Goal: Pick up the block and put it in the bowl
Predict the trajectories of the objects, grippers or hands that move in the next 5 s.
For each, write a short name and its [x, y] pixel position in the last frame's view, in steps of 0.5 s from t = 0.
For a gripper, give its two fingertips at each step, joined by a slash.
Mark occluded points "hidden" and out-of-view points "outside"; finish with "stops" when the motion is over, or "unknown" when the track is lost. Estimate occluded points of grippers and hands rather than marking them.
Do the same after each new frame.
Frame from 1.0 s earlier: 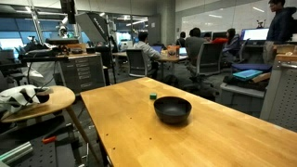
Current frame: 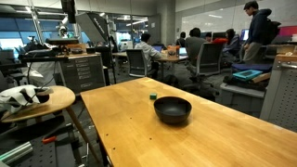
green block: [153, 96] [153, 96] [153, 96] [153, 96] [153, 96] [153, 96] [153, 96] [153, 96] [153, 96] [154, 96] [157, 90]
gripper: [68, 11]/[73, 22] [79, 15]/[76, 26] [105, 37]/[94, 41] [124, 53]/[112, 55] [137, 68]/[124, 68] [147, 77]/[134, 77] [154, 84]/[140, 84] [157, 91]/[144, 90] [160, 94]/[147, 93] [160, 97]/[152, 96] [160, 96]/[153, 96]

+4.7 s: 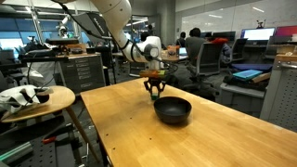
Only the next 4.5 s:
green block: [155, 96] [158, 87] [161, 78] [166, 80] [171, 81] [173, 93] [172, 103] [173, 111] [174, 114] [174, 115]
gripper: [159, 97]/[152, 97] [161, 93]/[154, 93] [166, 78]/[159, 79] [173, 72]/[166, 72] [178, 81]/[171, 81] [179, 94]/[172, 93] [176, 107]/[170, 104] [177, 114]/[171, 109] [183, 106]/[171, 98] [177, 79]/[166, 74]

